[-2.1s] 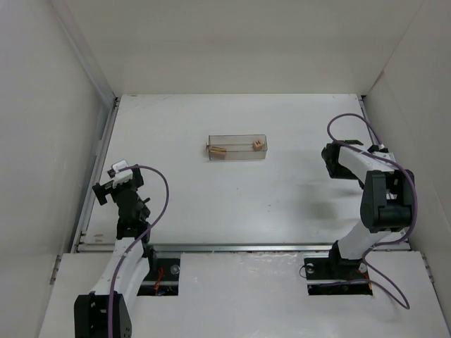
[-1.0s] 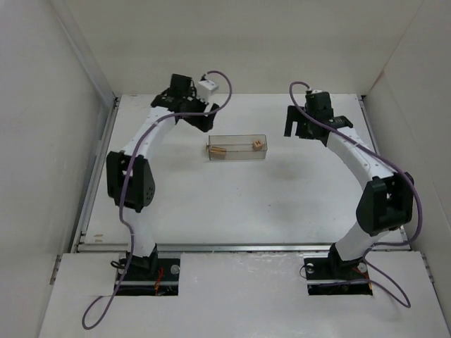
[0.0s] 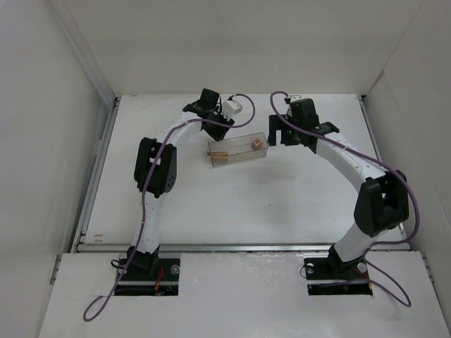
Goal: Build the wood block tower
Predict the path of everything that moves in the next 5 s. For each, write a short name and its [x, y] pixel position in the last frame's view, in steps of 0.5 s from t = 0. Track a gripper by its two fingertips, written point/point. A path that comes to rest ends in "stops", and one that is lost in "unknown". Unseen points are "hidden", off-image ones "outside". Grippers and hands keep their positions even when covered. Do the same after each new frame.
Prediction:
clear plastic box: [238, 149] [238, 150] [238, 149] [239, 143] hidden [226, 134] [229, 137] [229, 145] [228, 144] [230, 145] [229, 148]
long wood block: [220, 156] [221, 158] [223, 157] [231, 153] hidden hidden hidden [218, 156] [218, 154] [219, 154] hidden
small wood cube: [257, 144] [256, 144] [256, 142] [252, 133] hidden hidden hidden hidden [245, 130] [246, 131] hidden
robot's left gripper: [217, 132]/[223, 138] [223, 119]/[233, 131] [221, 140]/[228, 147] [225, 141]/[226, 142] [212, 133]/[213, 134] [219, 139]/[221, 144] [224, 142]/[238, 161] [219, 128]/[237, 145] [216, 139]/[231, 151] [220, 142]/[230, 150] [220, 143]/[228, 154]
robot's right gripper: [268, 140]/[291, 139] [266, 144]/[288, 141] [267, 148]/[289, 145] [271, 148]/[294, 145] [280, 146]/[305, 146] [284, 152]/[309, 154] [282, 153]/[307, 154] [279, 157]/[303, 157] [278, 158]/[302, 158] [277, 159]/[300, 158] [283, 155]/[307, 158]

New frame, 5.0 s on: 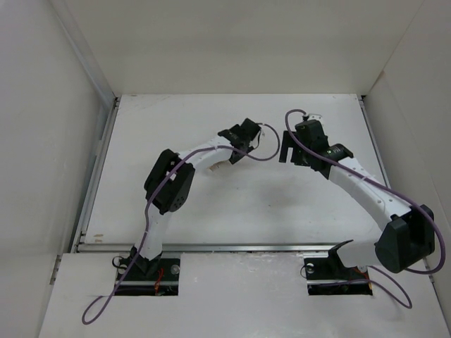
clear plastic box: [229, 149] [225, 138] [208, 134] [203, 150] [195, 146] [192, 147] stops
long wood block: hidden [232, 170] [232, 170] [232, 170] [232, 170] [233, 170] [235, 170] hidden [245, 153] stops
robot's left gripper: [220, 143]/[228, 154] [221, 142]/[230, 154] [202, 138]/[212, 141] [193, 155]/[198, 150] [188, 154]/[196, 148] [169, 152]/[185, 144] [161, 137]/[179, 135] [203, 120]/[216, 128] [230, 133]/[242, 144] [242, 147]/[248, 153] [242, 149]/[246, 153]
robot's right gripper: [283, 155]/[307, 158] [288, 155]/[313, 160] [277, 155]/[301, 160] [273, 157]/[297, 161] [246, 160]/[269, 161] [225, 167]/[246, 164] [231, 170]/[238, 169] [240, 154]/[246, 148] [240, 156]/[246, 148] [240, 155]/[246, 148] [236, 162]/[253, 143]

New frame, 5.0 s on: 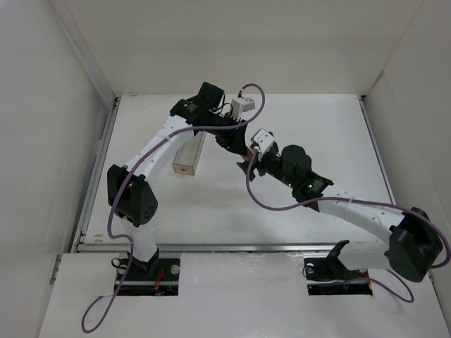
long wood block: [246, 152] [239, 155] [246, 169] stops
small wood cube: hidden [255, 147] [255, 147] [255, 147] hidden [255, 147] [255, 147] [256, 147] [258, 147] [253, 151] [247, 163]
robot's left gripper: [242, 149]/[247, 153] [239, 152]/[242, 159] [248, 166]/[248, 173] [247, 164]/[247, 177] [237, 150]/[239, 164] [176, 129]/[189, 138] [169, 135]/[184, 143] [168, 136]/[183, 143] [166, 134]/[182, 141] [157, 131]/[179, 137] [155, 129]/[178, 135]
robot's right gripper: [237, 162]/[251, 144] [269, 165]/[292, 148] [295, 157]/[322, 148] [297, 158]/[324, 149] [289, 130]/[318, 124] [243, 118]/[263, 108] [247, 148]/[259, 140] [251, 150]/[257, 146] [256, 147]/[263, 146] [244, 154]/[252, 155] [246, 163]/[253, 164]

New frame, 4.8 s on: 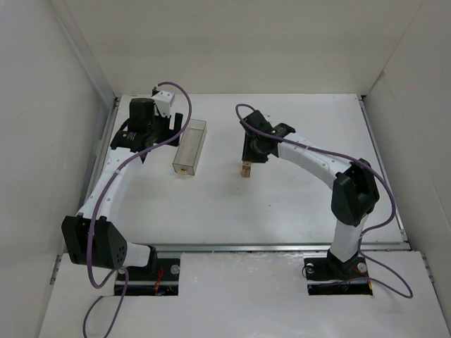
robot's right gripper: [245, 160]/[253, 161] [246, 164]/[254, 165] [244, 161]/[252, 161] [245, 164]/[253, 164] [244, 163]/[251, 163] [245, 164]/[253, 163] [244, 162]/[252, 161] [244, 164]/[251, 163] [237, 164]/[259, 162] [272, 121]/[298, 125] [335, 112]/[361, 124]

